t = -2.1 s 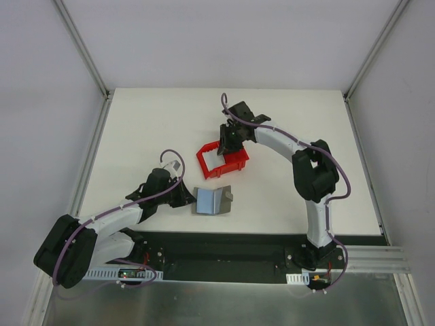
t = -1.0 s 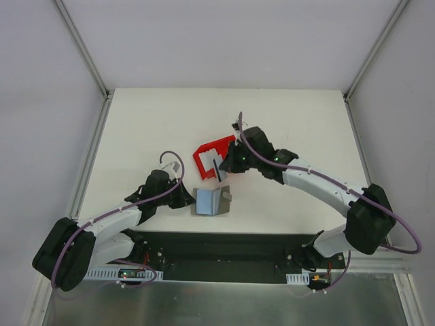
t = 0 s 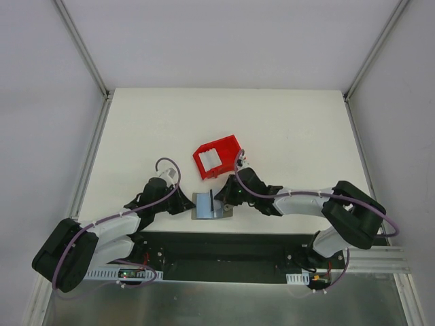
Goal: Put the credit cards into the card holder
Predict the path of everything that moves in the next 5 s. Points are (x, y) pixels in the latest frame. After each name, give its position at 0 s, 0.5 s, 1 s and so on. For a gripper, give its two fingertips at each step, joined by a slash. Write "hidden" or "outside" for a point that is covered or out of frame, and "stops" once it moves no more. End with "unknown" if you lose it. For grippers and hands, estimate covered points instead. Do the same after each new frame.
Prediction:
white card with black stripe: (216, 200) (218, 201) (219, 202) (219, 203) (218, 204) (217, 205) (217, 205) (214, 206) (208, 206) (205, 206) (204, 205)
robot's right gripper: (215, 197)/(215, 197) (219, 200)/(219, 200) (216, 201)/(216, 201) (218, 203)/(218, 203) (215, 203)/(215, 203) (211, 204)/(211, 204) (212, 198)/(222, 200) (208, 204)/(214, 205) (204, 205)/(208, 205) (210, 201)/(217, 202) (230, 212)/(236, 212)

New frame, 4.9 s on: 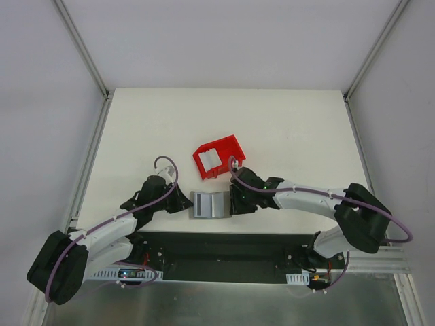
robot's right gripper: (231, 213)/(237, 212) (236, 208)/(241, 208) (237, 203)/(238, 204) (239, 197)/(239, 197) (235, 197)/(236, 198) (235, 199)/(236, 199) (236, 199)/(238, 199) (231, 181)/(242, 182) (209, 154)/(227, 153) (204, 157)/(223, 155) (203, 160)/(222, 159)

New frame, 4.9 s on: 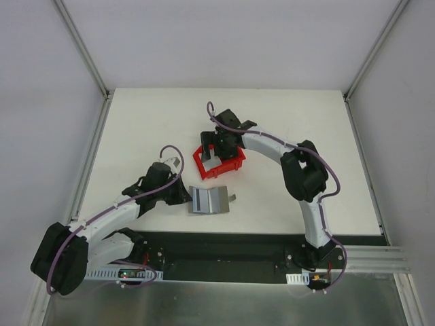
red plastic bin: (219, 159) (219, 159) (218, 160) (215, 160) (213, 160) (213, 160) (222, 159) (229, 157) stops
white card with black stripe: hidden hidden hidden (215, 158) (219, 154) (229, 154) (240, 153) (242, 153) (226, 171) (210, 195) (207, 196)
robot's right gripper: (204, 161)/(222, 159) (205, 159)/(219, 158) (206, 157)/(217, 157) (212, 155)/(214, 155) (217, 152)/(217, 152) (229, 152)/(229, 152) (240, 150)/(240, 150) (241, 144)/(241, 144) (219, 180)/(219, 180) (203, 192)/(203, 192) (201, 192)/(201, 192)

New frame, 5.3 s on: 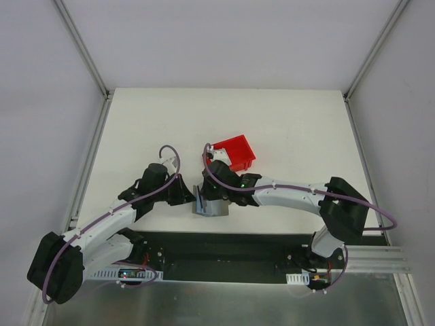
white card with black stripe: (205, 197) (212, 198) (217, 204) (218, 206) stops
robot's left gripper: (196, 198)/(196, 198) (195, 201)/(195, 201) (193, 205)/(193, 205) stops
robot's right gripper: (201, 192)/(201, 192) (207, 193)/(207, 193) (217, 200)/(217, 200) (215, 201)/(215, 201) (212, 200)/(212, 200) (215, 202)/(215, 202) (212, 202)/(212, 202) (211, 203)/(211, 203) (214, 203)/(214, 203) (210, 203)/(210, 203) (206, 203)/(206, 203)

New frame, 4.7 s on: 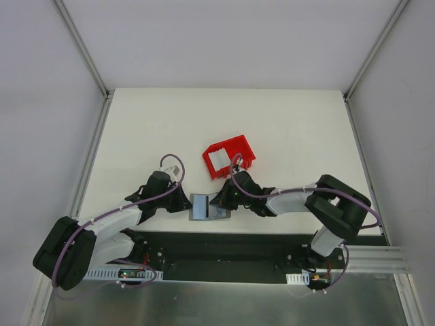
white card with black stripe: (215, 206) (214, 206) (215, 206) (210, 206) (207, 206) stops
robot's right gripper: (211, 203)/(211, 203) (205, 201)/(211, 204) (208, 202)/(217, 204) (204, 204)/(211, 205) (206, 204)/(207, 205) (205, 204)/(208, 205) (205, 207)/(215, 207) (204, 207)/(213, 207) (201, 207)/(208, 207) (203, 208)/(210, 208) (204, 209)/(207, 208)

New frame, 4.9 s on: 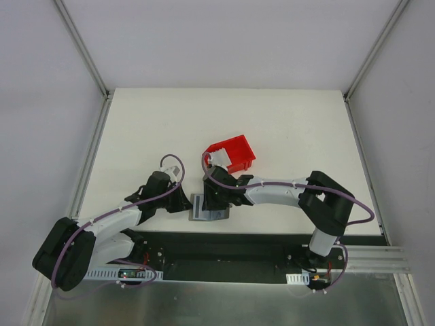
red plastic bin: (229, 157) (229, 157) (229, 157) (229, 157) (229, 157) (228, 158) (225, 159) (222, 160) stops
white card with black stripe: hidden hidden hidden hidden hidden hidden hidden (223, 157) (226, 156) (223, 163) (211, 185)
robot's right gripper: (203, 209)/(208, 209) (204, 205)/(213, 204) (216, 154)/(234, 153) (215, 152)/(234, 151) (212, 156)/(231, 155) (211, 158)/(227, 157) (214, 157)/(224, 156) (220, 155)/(221, 155) (227, 152)/(227, 152) (231, 146)/(231, 146) (205, 181)/(205, 181)

